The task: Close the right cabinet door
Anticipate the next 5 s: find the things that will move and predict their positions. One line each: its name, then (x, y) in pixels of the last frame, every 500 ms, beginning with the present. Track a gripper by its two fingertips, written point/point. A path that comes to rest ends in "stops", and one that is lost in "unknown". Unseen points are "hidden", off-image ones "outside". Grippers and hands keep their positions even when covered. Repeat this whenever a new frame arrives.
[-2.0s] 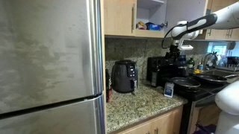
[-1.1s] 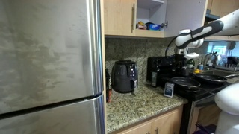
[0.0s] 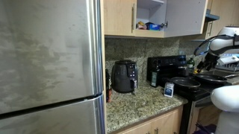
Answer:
light wood cabinet door: (185, 18) (185, 18) (185, 18) (184, 18) (183, 18) (183, 17) (182, 17) (181, 17) (180, 17) stops
gripper: (207, 70)/(199, 72) (208, 68)/(198, 68) (211, 51)/(200, 48) (215, 40)/(204, 37) (210, 39)/(200, 34) (199, 37)/(193, 32) (195, 39)/(191, 34) (195, 37)/(191, 31) (190, 33)/(189, 27) (191, 33)/(190, 27) (187, 38)/(186, 33)

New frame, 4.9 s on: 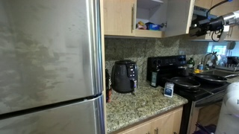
gripper: (190, 36)/(190, 29) (186, 39)/(186, 33) (189, 31)/(187, 27) (185, 33)/(185, 30) (185, 36)/(186, 32) (188, 34)/(188, 31) (186, 28)/(186, 26) (185, 32)/(186, 31) (186, 36)/(188, 36) (188, 32)/(190, 34) (187, 34)/(189, 35)

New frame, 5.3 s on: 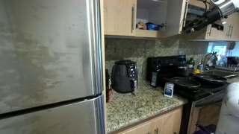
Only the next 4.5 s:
light wood cabinet door: (176, 17) (175, 17) (175, 17) (175, 17) (173, 17) (165, 18) (160, 18) (158, 18) (156, 18) (153, 18)
gripper: (183, 30)/(186, 33) (178, 8)/(178, 14) outside/(186, 7) outside/(197, 1) outside (165, 3)/(160, 2) (155, 7)/(150, 5) (154, 14)/(148, 13) (149, 17)/(143, 16) (140, 12)/(134, 10)

